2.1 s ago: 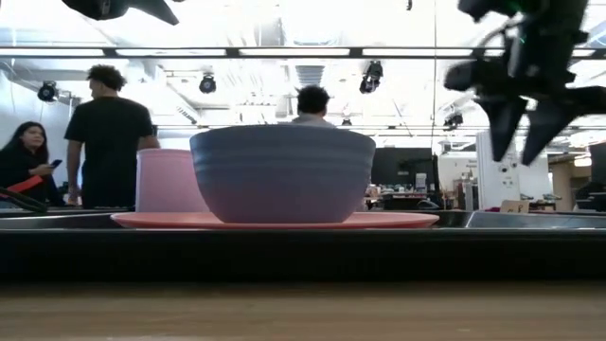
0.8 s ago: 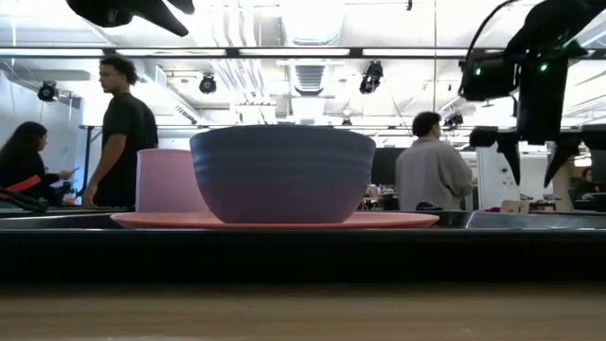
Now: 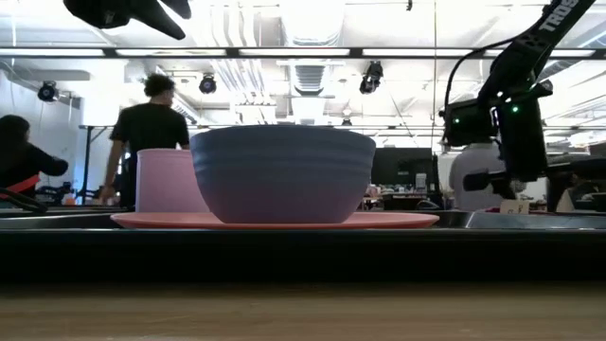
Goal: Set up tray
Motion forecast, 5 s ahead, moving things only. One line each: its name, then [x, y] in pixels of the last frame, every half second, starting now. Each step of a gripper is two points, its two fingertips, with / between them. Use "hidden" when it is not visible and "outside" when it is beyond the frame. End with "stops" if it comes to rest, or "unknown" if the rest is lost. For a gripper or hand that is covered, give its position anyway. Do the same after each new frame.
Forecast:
magenta cloth napkin: hidden hidden hidden [453, 198] [450, 207] [449, 212] [449, 212] [450, 212] [455, 210] [453, 205] [444, 172]
robot's left gripper: [183, 36]/[191, 23] [184, 38]/[191, 25] [184, 38]/[192, 26] [184, 38]/[192, 26] [184, 38]/[192, 26] [184, 38]/[192, 26] [190, 44]/[198, 33] stops
robot's right gripper: [526, 230]/[550, 229] [479, 225]/[489, 227] [471, 223]/[471, 223] [446, 183]/[446, 183] [479, 210]/[483, 210] [451, 197]/[477, 204] [447, 215]/[475, 220] [446, 226]/[470, 228] [422, 226]/[430, 227] [421, 209]/[421, 209] [423, 144]/[423, 144]

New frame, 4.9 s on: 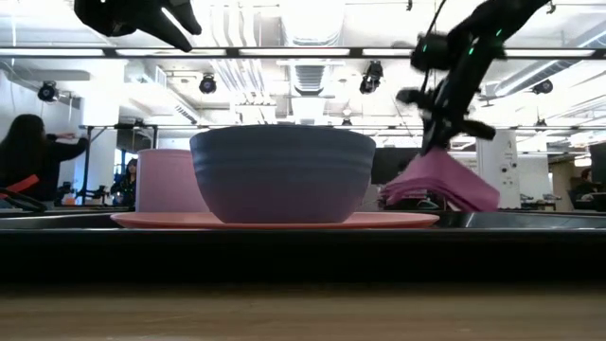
magenta cloth napkin: [441, 182] [453, 133] [477, 109] [485, 88] [468, 72] [488, 119] [518, 183] [526, 211] [519, 214] stops
robot's right gripper: [422, 156]/[422, 156] [432, 92]/[432, 92] [445, 31]/[445, 31] [428, 54]/[428, 54] [430, 8]/[430, 8] [445, 58]/[445, 58] [494, 186]/[495, 186] [464, 204]/[465, 204] [492, 226]/[493, 226] [449, 187]/[464, 189] [493, 175]/[481, 176]

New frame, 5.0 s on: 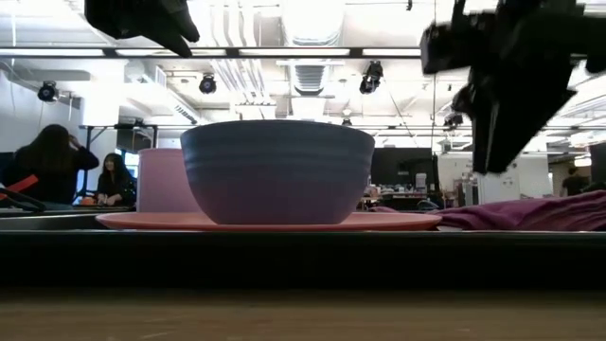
robot's left gripper: [190, 54]/[197, 44] [188, 53]/[195, 44] [184, 55]/[191, 46] [176, 93]/[184, 91] [147, 142]/[157, 142] [124, 173]/[135, 173] [132, 165]/[143, 165] [132, 166]/[143, 165] [124, 171]/[135, 172] [129, 198]/[140, 198] [135, 205]/[146, 204]
robot's right gripper: [493, 175]/[481, 176] [512, 227]/[509, 227] [445, 156]/[445, 159] [404, 104]/[414, 113] [395, 95]/[409, 107] [394, 105]/[408, 116] [393, 109]/[407, 120] [393, 110]/[407, 120] [394, 111]/[407, 120] [394, 113]/[408, 122] [396, 117]/[409, 125]

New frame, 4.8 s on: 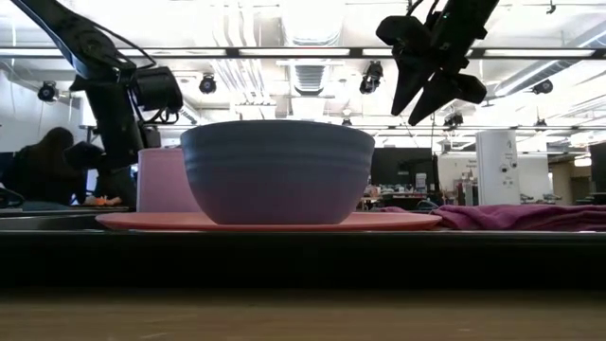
metal fork: hidden hidden hidden hidden hidden [148, 186] [226, 110] [301, 58] [347, 45] [367, 41] [398, 41]
robot's left gripper: [137, 200]/[148, 199] [136, 209]/[147, 207] [128, 217]/[139, 216] [126, 222]/[136, 221] [132, 219]/[133, 219] [164, 184]/[164, 184] [230, 103]/[230, 103] [311, 56]/[311, 56] [356, 39]/[356, 38] [363, 36]/[363, 36] [365, 33]/[365, 33]
robot's right gripper: [395, 116]/[408, 124] [399, 121]/[412, 129] [399, 121]/[413, 129] [400, 121]/[413, 129] [400, 122]/[413, 129] [401, 122]/[412, 129] [399, 124]/[408, 130] [391, 61]/[397, 69] [386, 26]/[398, 45] [376, 27]/[388, 45] [381, 37]/[384, 41]

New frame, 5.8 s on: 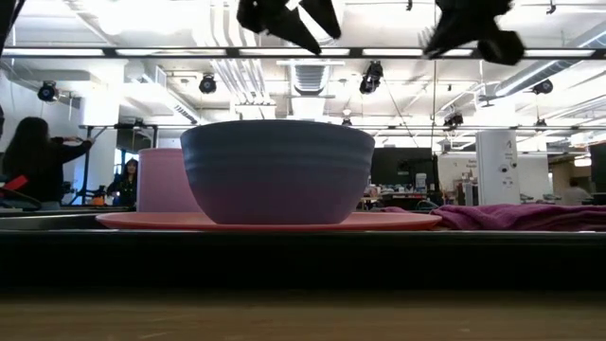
metal fork: [449, 40] [484, 94] [475, 136] [456, 174] [449, 197] [445, 216] [451, 217] stops
robot's left gripper: [316, 49]/[333, 37] [293, 33]/[310, 18] [279, 22]/[297, 6] [271, 27]/[288, 13] [262, 32]/[278, 21] [256, 28]/[272, 18] [256, 27]/[272, 17] [255, 29]/[271, 20] [253, 33]/[269, 24] [252, 34]/[268, 25] [250, 37]/[266, 29]
robot's right gripper: [425, 58]/[425, 58] [450, 102]/[450, 102] [427, 188]/[428, 188] [411, 150]/[411, 150] [424, 221]/[424, 221] [425, 208]/[438, 216] [461, 193]/[471, 198] [443, 208]/[454, 213] [426, 208]/[435, 213] [424, 214]/[427, 215] [405, 207]/[406, 207]

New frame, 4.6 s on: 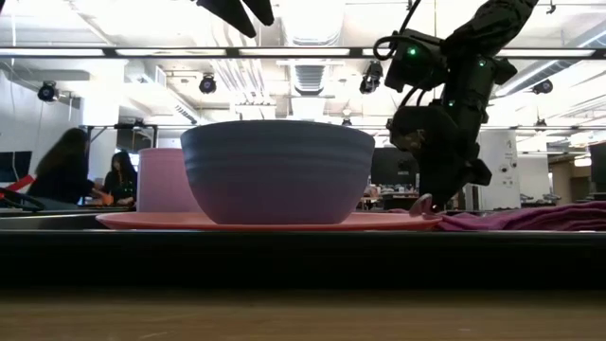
metal fork: [453, 217] [455, 218] [467, 197] [493, 164] [500, 191] [496, 202] [491, 213] [490, 215] [485, 216] [477, 218] [472, 219]
blue-gray ribbed bowl: [277, 171] [277, 171] [277, 171] [277, 171] [277, 171] [277, 171] [277, 171] [277, 171] [265, 171] [249, 169] [236, 169]
salmon pink plate: [269, 222] [269, 222] [269, 222] [269, 222] [269, 222] [269, 222] [269, 222] [269, 222] [253, 223] [234, 224] [218, 224]
pink cup: [177, 183] [177, 183] [177, 183] [177, 183] [177, 183] [177, 183] [177, 183] [177, 183] [171, 183] [163, 183] [156, 183]
black tray: [301, 250] [301, 250] [301, 250] [301, 250] [301, 250] [301, 250] [301, 250] [301, 250] [298, 253] [295, 256] [292, 259]
robot's left gripper: [251, 34]/[267, 26] [248, 38]/[264, 30] [242, 45]/[258, 39] [242, 46]/[259, 40] [242, 48]/[259, 42] [242, 49]/[260, 43] [241, 51]/[258, 46] [241, 54]/[257, 49] [240, 54]/[257, 50] [239, 53]/[255, 49] [220, 54]/[234, 51]
robot's right gripper: [424, 214]/[426, 216] [404, 206]/[404, 206] [400, 175]/[400, 175] [402, 143]/[402, 143] [416, 178]/[416, 178] [408, 203]/[408, 205] [401, 183]/[401, 195] [475, 193]/[469, 199] [499, 230]/[489, 234] [465, 213]/[457, 220] [459, 182]/[451, 192]

